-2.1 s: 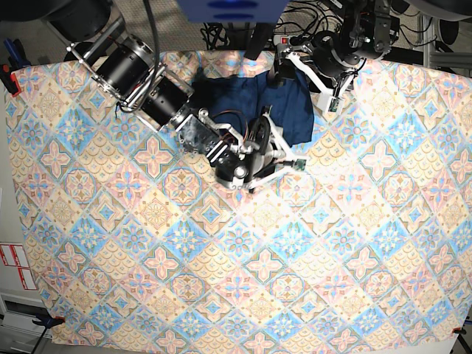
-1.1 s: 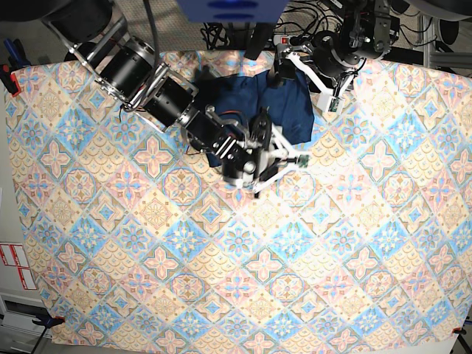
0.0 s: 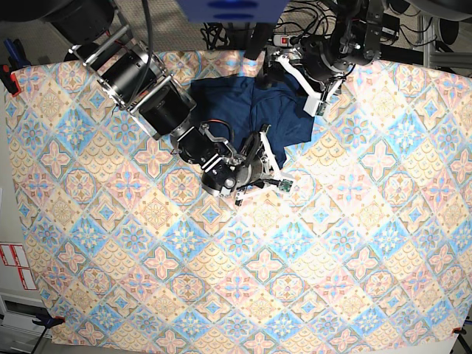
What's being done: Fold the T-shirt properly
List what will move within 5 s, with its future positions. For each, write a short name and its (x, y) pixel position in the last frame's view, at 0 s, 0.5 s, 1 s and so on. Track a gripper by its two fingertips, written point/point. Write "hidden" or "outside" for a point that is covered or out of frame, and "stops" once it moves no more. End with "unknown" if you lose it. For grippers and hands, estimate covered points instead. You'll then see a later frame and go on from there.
robot's left gripper: (290, 85)/(256, 76) (290, 88)/(255, 79) (290, 82)/(256, 73) (289, 83)/(254, 72) (290, 85)/(255, 74) (289, 92)/(255, 82) (266, 87)/(258, 84) (274, 70)/(272, 69) (287, 65)/(285, 64) (295, 64)/(280, 61) (315, 58)/(283, 51)
robot's right gripper: (261, 154)/(261, 156) (270, 166)/(269, 167) (286, 138)/(285, 140) (292, 138)/(291, 139) (287, 133)/(286, 135) (282, 134)/(281, 135) (281, 134)/(281, 136) (282, 134)/(281, 135) (290, 149)/(290, 151) (298, 137)/(292, 147) (264, 181)/(255, 191)

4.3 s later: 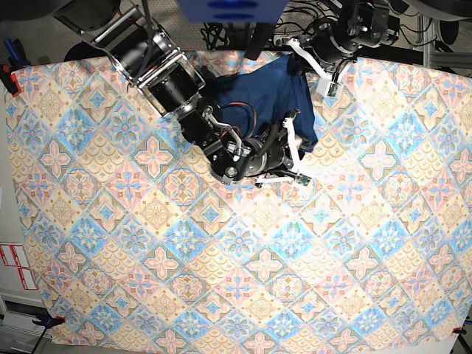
navy blue T-shirt: (257, 114) (256, 115) (254, 117) (253, 118) (253, 118) (252, 119) (248, 125) (242, 133) (236, 140) (230, 143) (221, 140)
robot's left gripper: (288, 64)/(287, 64) (309, 59)/(277, 53) (286, 55)/(256, 46) (255, 62)/(248, 60) (261, 64)/(253, 62) (285, 78)/(278, 77) (288, 109)/(281, 107) (274, 149)/(267, 147) (293, 117)/(286, 116) (272, 149)/(265, 147) (262, 161)/(255, 159)
robot's right gripper: (301, 136)/(297, 144) (282, 174)/(274, 184) (247, 178)/(240, 188) (233, 169)/(233, 171) (213, 163)/(213, 164) (201, 154)/(201, 155) (178, 129)/(178, 130) (149, 143)/(149, 143) (173, 157)/(173, 157) (183, 127)/(183, 128) (164, 138)/(164, 138)

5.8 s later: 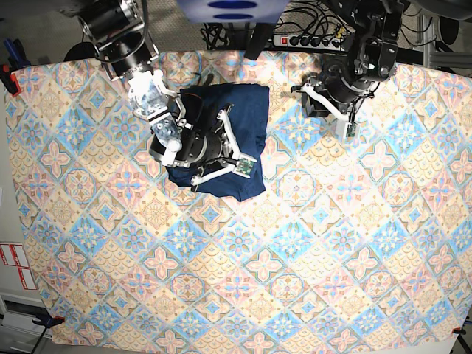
navy blue T-shirt: (221, 140) (226, 140) (237, 140) (237, 141) (236, 142) (221, 153) (196, 172) (172, 190) (167, 194) stops
robot's left gripper: (314, 110)/(306, 109) (313, 109)/(306, 108) (306, 105)/(298, 105) (327, 110)/(319, 110) (329, 100)/(322, 100) (328, 100)/(320, 101) (328, 100)/(320, 101) (326, 98)/(318, 98) (323, 68)/(315, 69) (305, 21)/(300, 21) (313, 3)/(309, 3)
robot's right gripper: (223, 152)/(223, 152) (241, 140)/(241, 141) (237, 160)/(237, 160) (259, 135)/(259, 135) (264, 107)/(264, 107) (223, 137)/(223, 137) (190, 169)/(190, 169) (185, 185)/(185, 185) (121, 126)/(121, 126) (94, 33)/(94, 33) outside

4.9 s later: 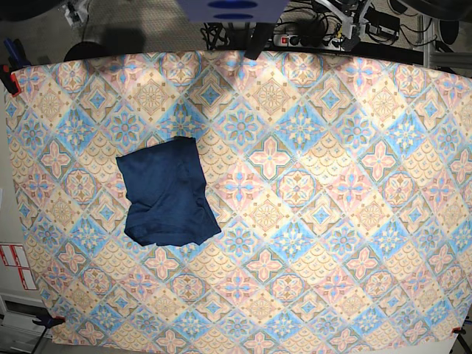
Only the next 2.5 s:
robot's left gripper: (313, 3)/(308, 3) (297, 5)/(293, 4) outside (300, 6)/(296, 5) (299, 15)/(295, 14) (300, 15)/(296, 14)

